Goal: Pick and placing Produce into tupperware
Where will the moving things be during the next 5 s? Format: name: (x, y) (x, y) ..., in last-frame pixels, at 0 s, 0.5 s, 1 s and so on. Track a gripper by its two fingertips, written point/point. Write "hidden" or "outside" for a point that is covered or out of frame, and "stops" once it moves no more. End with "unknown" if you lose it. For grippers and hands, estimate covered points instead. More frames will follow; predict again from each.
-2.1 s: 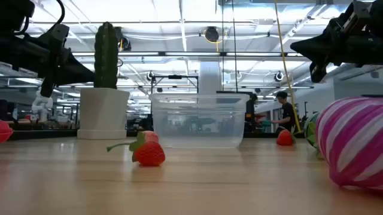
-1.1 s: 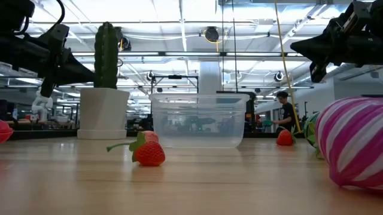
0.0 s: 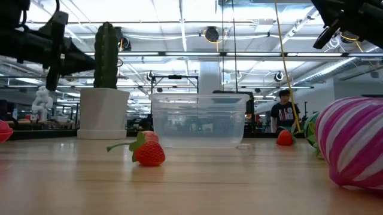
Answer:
purple striped toy onion: (366, 142) (366, 142) (366, 142) (366, 142) (349, 141) (344, 142) (353, 142) (352, 142) (344, 141) (352, 142) (345, 142)
robot's left gripper: (102, 63)/(103, 60) outside outside outside outside stops
robot's right gripper: (305, 2)/(305, 2) outside outside (294, 11)/(294, 11) (297, 21)/(297, 21) (290, 32)/(289, 36) (293, 31)/(292, 53) (295, 29)/(289, 50) (315, 51)/(296, 59) (325, 52)/(301, 63) (320, 51)/(300, 62)

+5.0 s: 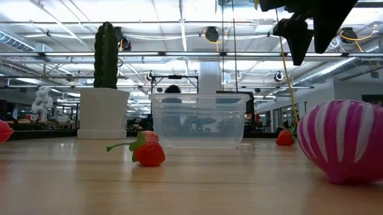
purple striped toy onion: (345, 142) (361, 143) (347, 142) stops
robot's right gripper: (320, 51)/(300, 62) (319, 51)/(299, 62) (333, 41)/(302, 63) (352, 70)/(319, 89) (344, 96)/(313, 109) (345, 110)/(315, 120) (335, 111)/(310, 120) (320, 110)/(308, 117) (311, 92)/(319, 102) (336, 92)/(349, 101) (335, 96)/(349, 104)

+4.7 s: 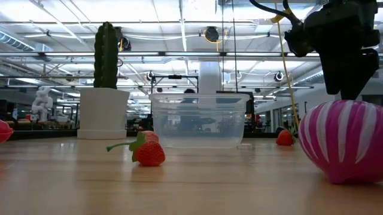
robot's right gripper: (334, 91)/(348, 101) (335, 100)/(349, 107) (345, 101)/(360, 107) (350, 117)/(365, 122) (344, 129)/(361, 136) (329, 127)/(344, 135) (326, 124)/(334, 134) (338, 137)/(347, 141) (339, 137)/(348, 141) (354, 138)/(359, 143) (356, 138)/(361, 143)

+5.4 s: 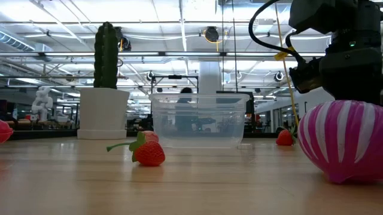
robot's right gripper: (350, 136)/(357, 143) (346, 134)/(352, 143) (344, 133)/(349, 142) (344, 133)/(350, 142) (349, 133)/(354, 143) (353, 132)/(358, 143) (347, 132)/(357, 143) (342, 132)/(353, 143) (344, 134)/(352, 141) (342, 130)/(351, 139) (288, 65)/(301, 93)

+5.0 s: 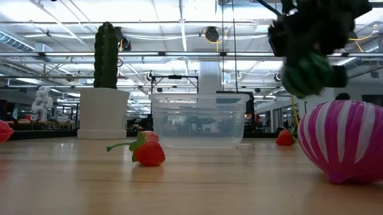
green toy watermelon: (306, 74) (249, 41) (235, 29) (223, 20) (212, 25) (210, 61) (213, 83) (216, 99) (218, 106) stops
robot's right gripper: (288, 65)/(301, 93) (233, 25)/(240, 59) (222, 1)/(223, 36) outside/(216, 31) (200, 7)/(200, 30) (203, 58)/(204, 73) (215, 93)/(215, 103) (211, 96)/(209, 105) (220, 109)/(217, 117) (218, 109)/(215, 116) (216, 109)/(213, 116)

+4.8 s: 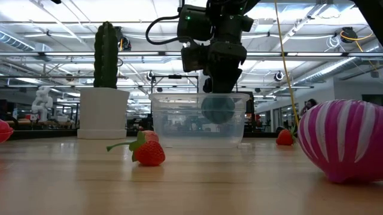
green toy watermelon: (218, 108) (218, 108) (218, 108) (220, 111) (221, 124) (217, 127) stops
purple striped toy onion: (346, 142) (346, 142) (346, 142) (346, 142) (346, 142) (346, 142) (347, 142) (355, 142) (351, 142) stops
robot's right gripper: (216, 109)/(213, 116) (217, 109)/(213, 116) (217, 108)/(213, 116) (220, 114)/(215, 120) (220, 114)/(215, 121) (207, 99)/(204, 109) (225, 46)/(218, 65) (265, 56)/(253, 67) (298, 107)/(291, 112) (273, 116)/(274, 119) (281, 125)/(286, 124)

